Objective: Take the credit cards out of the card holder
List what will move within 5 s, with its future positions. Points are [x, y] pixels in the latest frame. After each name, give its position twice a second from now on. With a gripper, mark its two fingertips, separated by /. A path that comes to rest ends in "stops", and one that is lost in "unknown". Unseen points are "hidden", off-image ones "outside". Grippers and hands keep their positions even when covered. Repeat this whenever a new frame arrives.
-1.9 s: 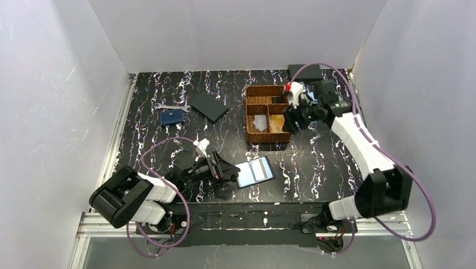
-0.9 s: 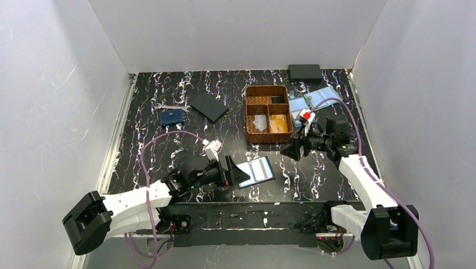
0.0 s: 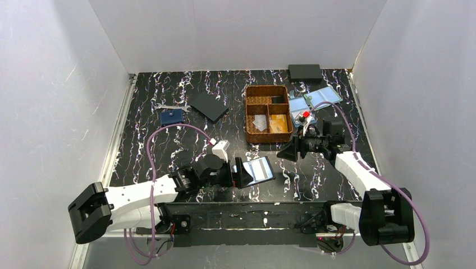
robot's left gripper: [238, 175]/[254, 178] [245, 174]/[258, 173] [250, 173]/[260, 172] [251, 175]/[260, 174] [254, 175]/[261, 175] [257, 176]/[266, 176] [258, 175]/[263, 175] [259, 175]/[266, 175] [260, 176]/[270, 175] [257, 178]/[269, 176] [255, 177]/[267, 174]
robot's right gripper: [277, 154]/[282, 148] [267, 163]/[272, 159] [262, 167]/[267, 166] [263, 167]/[268, 166] [262, 168]/[266, 168] [259, 168]/[262, 168] [264, 163]/[267, 163] [261, 165]/[264, 165] [256, 166]/[259, 166] [254, 168]/[257, 168] [256, 171]/[259, 170]

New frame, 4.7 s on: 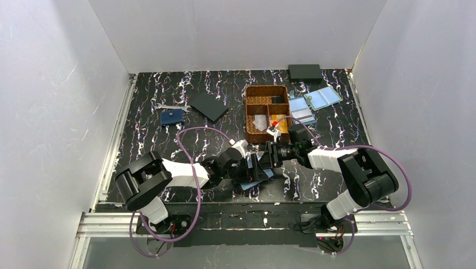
black card holder with light blue sleeves: [254, 172] [254, 172] [253, 173] [253, 174] [252, 175] [252, 175] [251, 177] [251, 177] [245, 174] [247, 177] [248, 177]
grey credit card: [262, 169] [261, 170] [261, 171] [260, 172] [259, 173] [259, 174] [257, 175] [256, 175] stops
robot's left gripper: [257, 178]/[269, 176] [255, 177]/[266, 174] [254, 177]/[265, 175] [253, 179]/[264, 176] [252, 181]/[262, 179] [253, 183]/[259, 182] [243, 178]/[249, 175] [241, 176]/[241, 176] [240, 172]/[240, 172] [240, 173]/[242, 174] [246, 174]/[248, 174]
robot's right gripper: [254, 168]/[257, 168] [256, 171]/[260, 170] [254, 168]/[257, 167] [253, 170]/[255, 169] [250, 172]/[252, 172] [247, 175]/[250, 174] [251, 175]/[254, 172] [253, 177]/[256, 174] [259, 175]/[260, 167] stops

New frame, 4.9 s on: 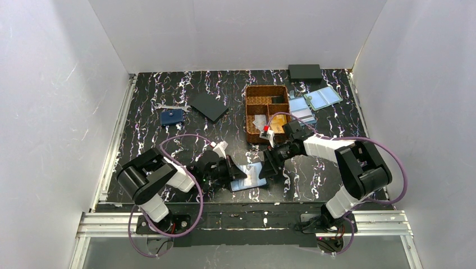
black card holder with light blue sleeves: [248, 177] [250, 175] [254, 172] [257, 170] [255, 168] stops
grey credit card: [253, 175] [255, 175] [258, 172] [260, 170] [263, 163] [272, 146] [271, 123] [265, 117] stops
robot's left gripper: [248, 175]/[248, 175] [249, 173]/[249, 173] [252, 172]/[252, 172] [254, 170]/[254, 170] [246, 168]/[247, 168] [227, 157]/[233, 158] [213, 167]/[223, 168] [215, 171]/[225, 171] [216, 172]/[225, 172] [215, 179]/[227, 177] [216, 177]/[228, 176]
robot's right gripper: [259, 177]/[263, 170] [259, 174]/[262, 168] [260, 171]/[263, 166] [260, 167]/[260, 166] [267, 163]/[267, 163] [280, 150]/[280, 150] [273, 117]/[273, 117] [266, 113]/[266, 113] stops

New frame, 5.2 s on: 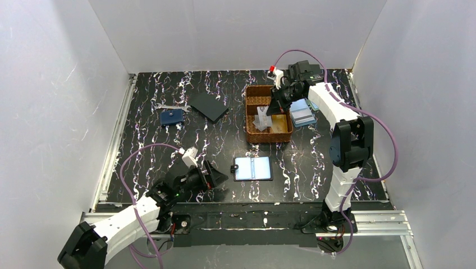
robot's left gripper: [216, 177]/[228, 176] [216, 178]/[228, 176] [216, 176]/[227, 175] [209, 151]/[221, 150] [191, 151]/[207, 153] [187, 154]/[203, 156] [186, 155]/[202, 158] [185, 157]/[201, 160] [186, 159]/[202, 162] stops
robot's right gripper: [267, 113]/[267, 113] [262, 117]/[267, 114] [275, 122]/[285, 114] [303, 124]/[320, 113] [305, 123]/[323, 112] [308, 119]/[327, 113] [310, 118]/[329, 113] [311, 117]/[331, 113] stops

